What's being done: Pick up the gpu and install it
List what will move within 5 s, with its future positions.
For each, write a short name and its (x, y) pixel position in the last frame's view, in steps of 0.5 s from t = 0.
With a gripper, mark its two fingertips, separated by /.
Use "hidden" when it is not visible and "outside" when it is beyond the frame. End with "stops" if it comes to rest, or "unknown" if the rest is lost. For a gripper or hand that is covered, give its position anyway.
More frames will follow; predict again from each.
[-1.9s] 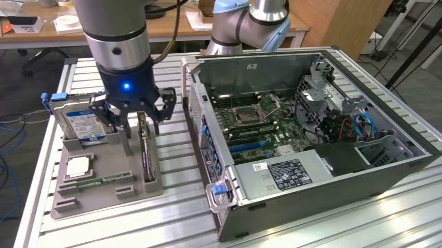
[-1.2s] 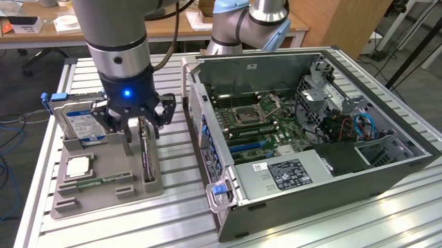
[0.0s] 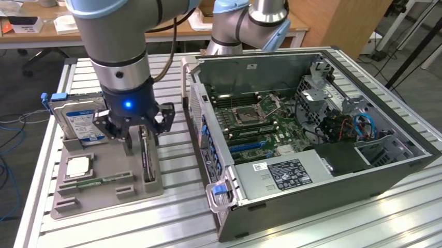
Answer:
gripper: (156, 144)/(132, 147) (156, 146)/(132, 149) (156, 147)/(133, 151) (156, 149)/(133, 153) (156, 151)/(133, 154) (156, 151)/(133, 154) (153, 152)/(137, 154) (152, 152)/(138, 154) stops

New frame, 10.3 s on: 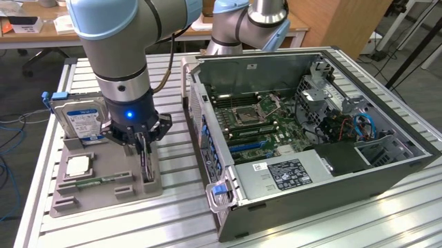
graphics card: (145, 151) (145, 150) (144, 149) (144, 148) (144, 148) (144, 147) (144, 147) (143, 146) (143, 143) stops
gripper: (149, 151)/(141, 152) (149, 151)/(141, 152) (148, 150)/(140, 151) (148, 148)/(140, 149) (148, 148)/(140, 149) (148, 148)/(140, 149) (148, 148)/(140, 149) (148, 146)/(140, 148) (147, 144)/(139, 145) (146, 140)/(138, 141) (146, 140)/(138, 141)

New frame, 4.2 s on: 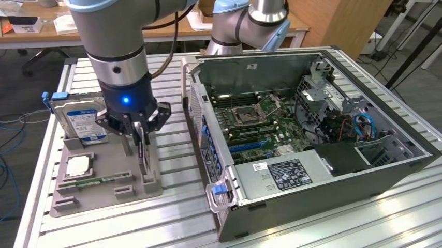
graphics card: (142, 142) (142, 141) (142, 140) (142, 139) (142, 139) (141, 138) (141, 136) (140, 133) (139, 130) (138, 126) (137, 124)
gripper: (147, 142)/(139, 143) (146, 140)/(138, 141) (146, 140)/(138, 141) (146, 140)/(138, 141) (146, 140)/(138, 141) (146, 139)/(138, 140) (145, 136)/(137, 137) (145, 132)/(136, 133) (144, 128)/(135, 129) (143, 125)/(134, 126) (143, 122)/(134, 123)

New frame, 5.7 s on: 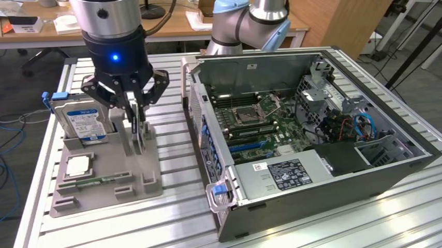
graphics card: (137, 121) (136, 119) (136, 116) (135, 114) (134, 109) (133, 104) (131, 99) (131, 97) (131, 95) (135, 94) (144, 93)
gripper: (142, 120)/(133, 121) (142, 118)/(133, 119) (141, 114)/(132, 115) (140, 111)/(131, 112) (140, 106)/(130, 107) (138, 100)/(128, 101) (137, 94)/(127, 94) (136, 90)/(126, 91) (137, 90)/(127, 90) (141, 89)/(131, 90) (151, 88)/(141, 89)

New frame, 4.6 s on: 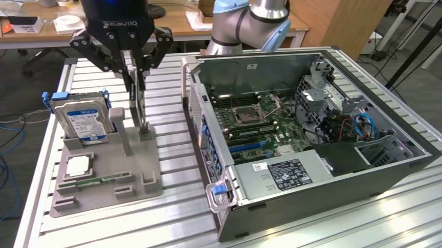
graphics card: (136, 94) (146, 93) (155, 92) (163, 91) (171, 90) (179, 89) (186, 88) (194, 87) (203, 87) (212, 86) (220, 85)
gripper: (142, 89)/(132, 90) (153, 88)/(142, 89) (160, 87)/(150, 88) (167, 87)/(157, 88) (174, 86)/(164, 87) (181, 85)/(172, 86) (188, 85)/(179, 85) (195, 84)/(186, 85) (204, 83)/(195, 84) (212, 82)/(203, 83) (220, 82)/(211, 82)

